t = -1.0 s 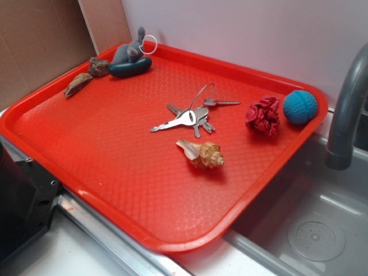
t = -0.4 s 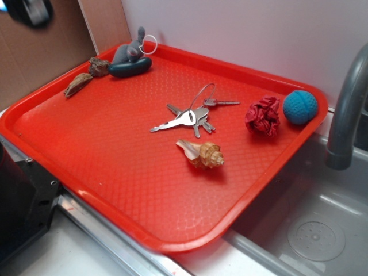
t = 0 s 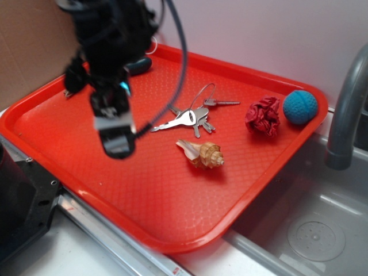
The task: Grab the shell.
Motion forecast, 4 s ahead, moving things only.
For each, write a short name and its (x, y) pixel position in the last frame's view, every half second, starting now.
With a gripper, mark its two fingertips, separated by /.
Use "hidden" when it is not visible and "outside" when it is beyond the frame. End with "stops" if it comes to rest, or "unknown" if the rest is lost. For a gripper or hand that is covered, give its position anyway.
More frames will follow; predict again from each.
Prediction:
tan spiral seashell: (202, 154) (202, 154) (202, 154) (202, 154) (200, 156) (191, 153) (163, 128) (99, 78) (67, 36)
robot's right gripper: (120, 89)/(124, 125) (183, 98)/(168, 137) (217, 104)/(198, 140) (219, 103)/(199, 140) (233, 150)/(206, 190) (223, 152)/(199, 188) (175, 119)/(165, 145) (87, 60)/(94, 79) (73, 30)/(101, 34)

